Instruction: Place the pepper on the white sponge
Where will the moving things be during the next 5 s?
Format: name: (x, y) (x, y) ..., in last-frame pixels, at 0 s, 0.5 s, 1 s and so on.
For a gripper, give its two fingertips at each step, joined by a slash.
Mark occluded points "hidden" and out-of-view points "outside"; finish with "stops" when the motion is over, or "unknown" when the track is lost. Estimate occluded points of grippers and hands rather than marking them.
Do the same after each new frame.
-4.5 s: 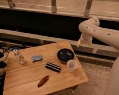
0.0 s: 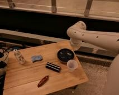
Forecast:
robot's right gripper: (75, 50)/(75, 50) (74, 50)/(75, 50) (69, 54)/(77, 52) (60, 57)/(72, 56) (58, 61)/(65, 59) (57, 59)/(64, 57) (45, 66)/(56, 62) (38, 74)/(50, 68) (35, 75)/(47, 69) (32, 78)/(45, 72) (32, 78)/(46, 72)

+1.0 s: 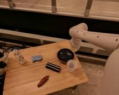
robot's right gripper: (69, 54)/(77, 52) (60, 57)/(72, 56) (58, 61)/(65, 59) (57, 59)/(64, 57) (45, 66)/(56, 62) (38, 74)/(50, 68) (35, 75)/(47, 69) (32, 78)/(45, 72) (32, 78)/(46, 72) (35, 79)/(48, 74) (35, 80)/(48, 75)

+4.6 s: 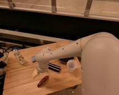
dark red pepper: (43, 81) (43, 82) (43, 82) (42, 83) (42, 83) (42, 83) (42, 84) (41, 84) (41, 85) (41, 85) (41, 86)
robot's right gripper: (34, 79)/(48, 74) (35, 80)/(48, 76) (36, 83)/(50, 80) (36, 83)/(49, 80) (38, 83)/(48, 81) (34, 83)/(51, 78) (33, 85)/(50, 80) (35, 86)/(48, 82) (39, 85)/(44, 83) (41, 84)/(43, 84) (41, 84)/(42, 84)

